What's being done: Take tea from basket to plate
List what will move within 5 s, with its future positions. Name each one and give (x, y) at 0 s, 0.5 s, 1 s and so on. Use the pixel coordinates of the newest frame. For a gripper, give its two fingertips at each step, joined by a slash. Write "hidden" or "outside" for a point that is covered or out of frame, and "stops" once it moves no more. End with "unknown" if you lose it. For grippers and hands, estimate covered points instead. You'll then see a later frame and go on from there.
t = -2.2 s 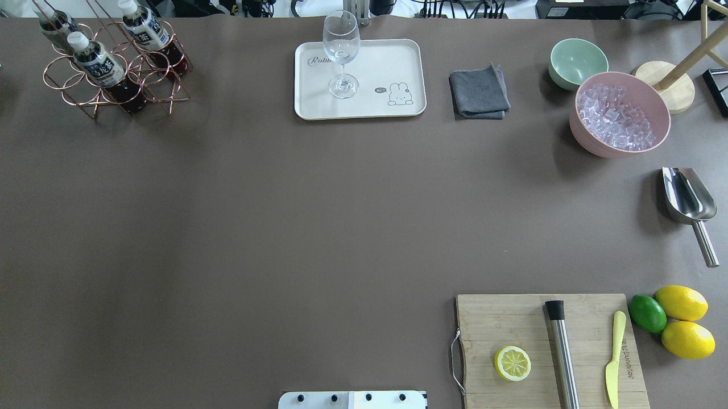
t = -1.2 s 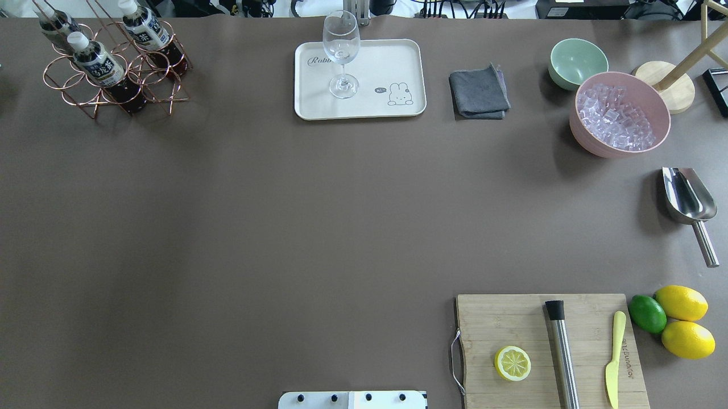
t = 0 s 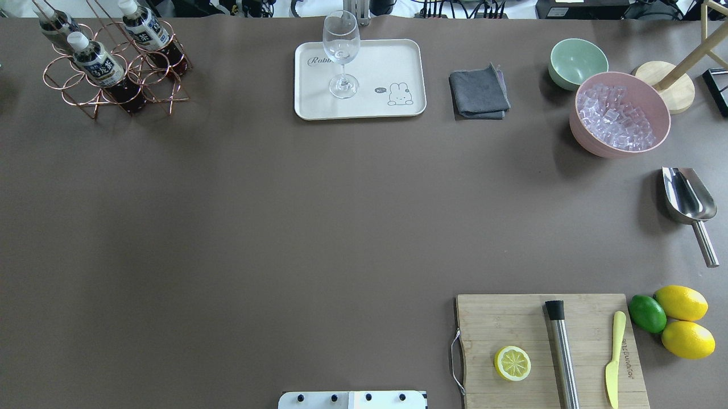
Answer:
copper wire basket: (114, 66) (114, 66) (114, 66) (114, 66) (114, 66) (114, 66) (114, 66) (95, 50) (67, 69) (83, 133) (182, 160)
tea bottle with white cap: (154, 39) (154, 39) (154, 39) (154, 39) (154, 39) (154, 39) (154, 39) (138, 20) (112, 31) (130, 84) (225, 112)
tea bottle with white cap: (108, 74) (108, 74) (108, 74) (108, 74) (108, 74) (108, 74) (108, 74) (86, 56) (55, 77) (74, 136) (177, 167)
tea bottle with white cap: (69, 40) (69, 40) (69, 40) (69, 40) (69, 40) (69, 40) (69, 40) (43, 25) (9, 44) (19, 121) (120, 142)
robot's left gripper: outside outside outside outside outside outside/(47, 4) outside outside outside outside (147, 86)/(151, 99)

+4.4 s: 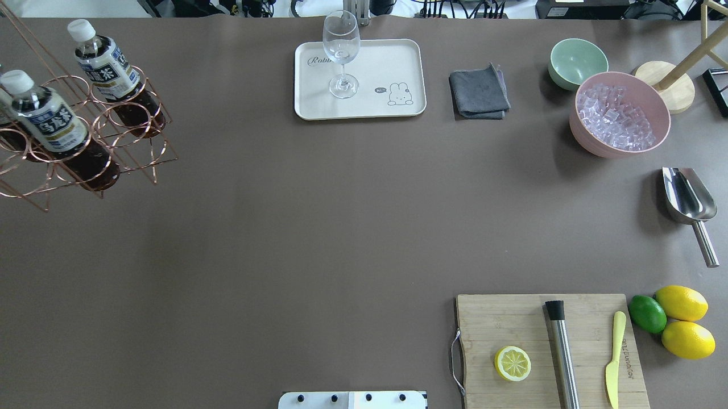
copper wire basket: (71, 130) (169, 157) (268, 184) (328, 220) (338, 234) (349, 247) (353, 247) stops
tea bottle with white cap: (118, 81) (213, 109) (307, 137) (370, 180) (385, 199) (401, 218) stops
tea bottle with white cap: (61, 132) (164, 163) (266, 195) (328, 235) (338, 250) (348, 265) (354, 266) stops
tea bottle with white cap: (7, 118) (107, 140) (207, 161) (273, 196) (288, 208) (303, 220) stops
robot's left gripper: outside (126, 82)/(130, 95) (253, 131)/(256, 144) (326, 164)/(329, 179) (351, 181)/(351, 195) (351, 187)/(352, 201) stops
robot's right gripper: outside outside outside outside outside outside outside outside outside (639, 120)/(691, 133) (550, 112)/(600, 135)

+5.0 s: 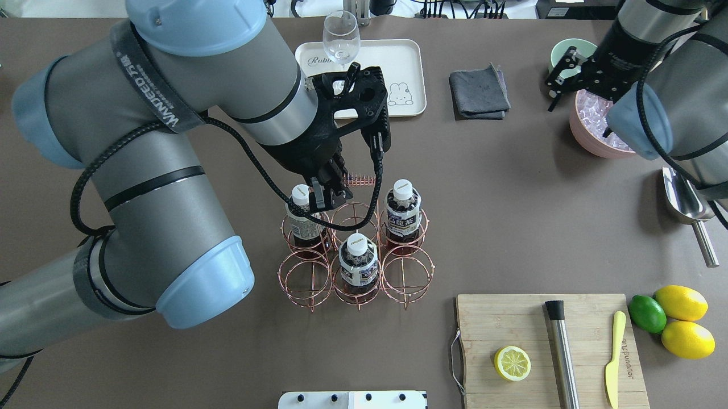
copper wire basket: (356, 247) (356, 247) (356, 247) (356, 247) (356, 247) (356, 247) (357, 246) (358, 245) (359, 244) (359, 244) (326, 226)
tea bottle with white cap: (403, 216) (403, 216) (403, 217) (404, 217) (404, 217) (404, 216) (406, 195) (411, 161) (412, 116) (406, 74) (402, 59)
tea bottle with white cap: (358, 267) (358, 267) (358, 268) (358, 268) (358, 268) (358, 267) (360, 267) (362, 266) (363, 266) (363, 266) (329, 245)
tea bottle with white cap: (305, 219) (305, 219) (306, 221) (306, 222) (306, 222) (306, 222) (306, 222) (306, 222) (306, 223) (306, 223) (271, 207)
robot's left gripper: (348, 187)/(349, 201) (348, 188)/(348, 201) (345, 188)/(346, 202) (344, 187)/(345, 200) (344, 186)/(345, 200) (345, 186)/(345, 200) (344, 186)/(345, 200) (344, 186)/(345, 200) (344, 186)/(345, 200) (344, 186)/(345, 200) (336, 175)/(338, 188)
robot's right gripper: (554, 111)/(604, 134) (481, 120)/(529, 150) (420, 159)/(469, 189) (402, 175)/(448, 202) (399, 178)/(441, 203) (391, 184)/(426, 207) (397, 189)/(413, 199) (417, 140)/(435, 153) (422, 82)/(440, 95) (398, 29)/(416, 37) (390, 24)/(407, 28)

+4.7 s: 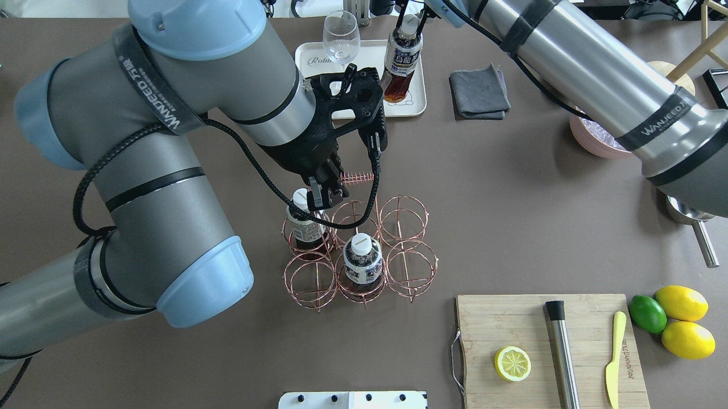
copper wire basket: (359, 244) (303, 213) (246, 183) (192, 146) (145, 96) (98, 46) (94, 42) (110, 60) (105, 62) stops
tea bottle with white cap: (363, 266) (305, 231) (247, 196) (192, 156) (144, 104) (96, 52) (89, 44) (102, 58) (98, 61) stops
tea bottle with white cap: (306, 223) (246, 196) (186, 169) (131, 134) (89, 82) (47, 31) (51, 22) (74, 35) (69, 34) stops
robot's left gripper: (344, 186)/(345, 199) (321, 166)/(323, 180) (245, 119)/(248, 134) (52, 42)/(56, 56) outside outside outside outside outside outside outside
robot's right gripper: (398, 27)/(415, 33) (392, 26)/(408, 28) (392, 30)/(413, 31) (386, 16)/(431, 19) (489, 31)/(536, 32) (690, 113)/outside outside outside outside stops

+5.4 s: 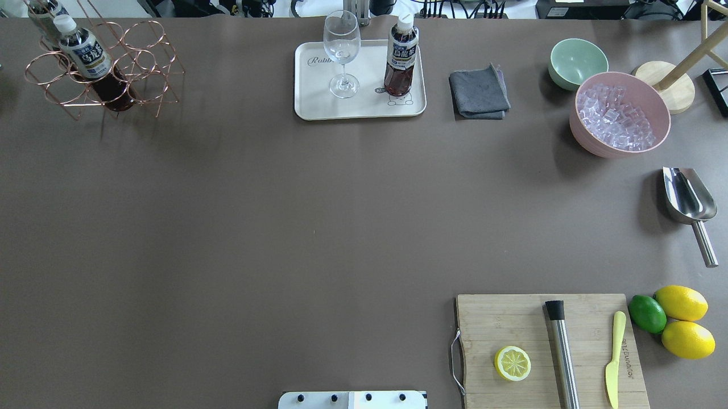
copper wire basket: (102, 61) (104, 59) (106, 57) (108, 55) (111, 61) (114, 67) (117, 73) stops
tea bottle with white cap: (94, 64) (96, 63) (98, 62) (100, 62) (104, 68) (107, 74) (110, 80) stops
tea bottle with white cap: (64, 33) (64, 30) (64, 28) (64, 25) (66, 35) (69, 44) (72, 52) stops
robot's left gripper: outside outside outside outside outside outside outside/(37, 3) outside/(35, 8) outside/(28, 11) outside outside

